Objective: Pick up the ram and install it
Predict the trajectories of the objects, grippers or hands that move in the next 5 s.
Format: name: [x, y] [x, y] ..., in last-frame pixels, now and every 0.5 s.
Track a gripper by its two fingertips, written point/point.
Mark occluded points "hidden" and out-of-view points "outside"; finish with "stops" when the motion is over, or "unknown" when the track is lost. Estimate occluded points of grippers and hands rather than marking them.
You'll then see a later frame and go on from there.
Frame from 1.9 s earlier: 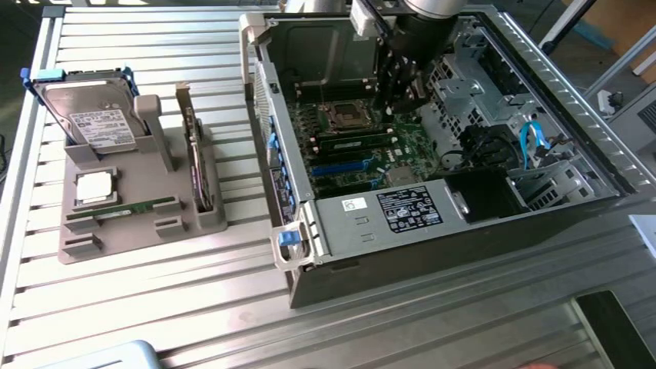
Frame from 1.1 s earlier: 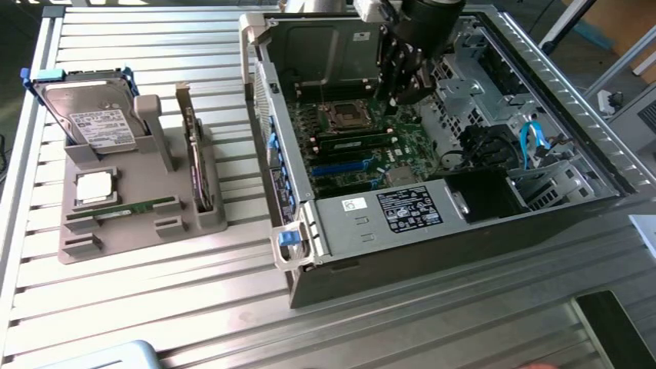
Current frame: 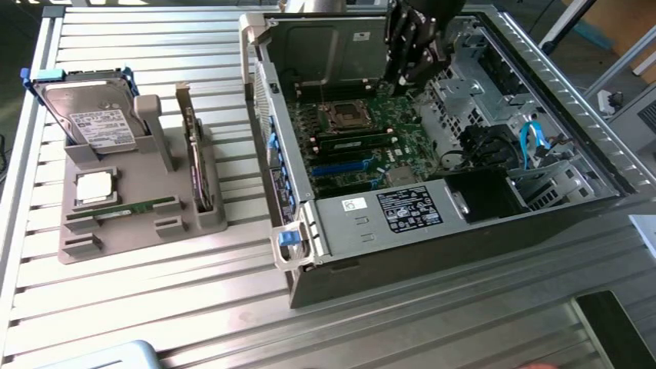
black robot gripper: [399, 95]/[390, 82] [403, 86]/[393, 73] [405, 80]/[395, 67] [406, 79]/[395, 66] [406, 78]/[396, 64] [407, 76]/[396, 63] [406, 74]/[397, 62] [405, 72]/[399, 62] [404, 70]/[400, 62] stops

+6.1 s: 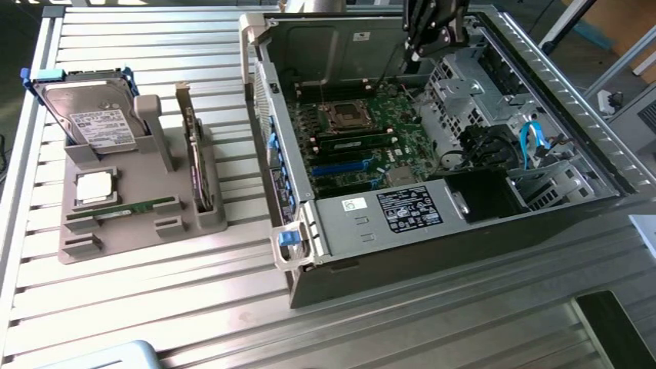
black robot gripper: [411, 73]/[408, 68] [408, 79]/[405, 74] [405, 86]/[402, 81] [403, 91]/[400, 86] [400, 96]/[398, 92] [398, 101]/[396, 97] [395, 108]/[393, 104] [392, 115]/[390, 111] [390, 122]/[388, 118] [387, 128]/[385, 124] [385, 131]/[383, 127]

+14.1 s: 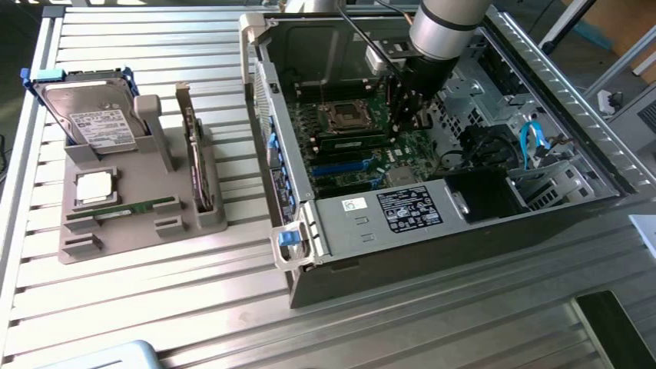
black robot gripper: [393, 138]/[391, 134] [393, 137]/[391, 133] [394, 135]/[392, 131] [395, 133]/[392, 129] [394, 133]/[392, 129] [389, 134]/[387, 130] [382, 135]/[380, 130] [377, 135]/[375, 131] [370, 136]/[367, 132] [365, 136]/[362, 132] [364, 137]/[362, 133]

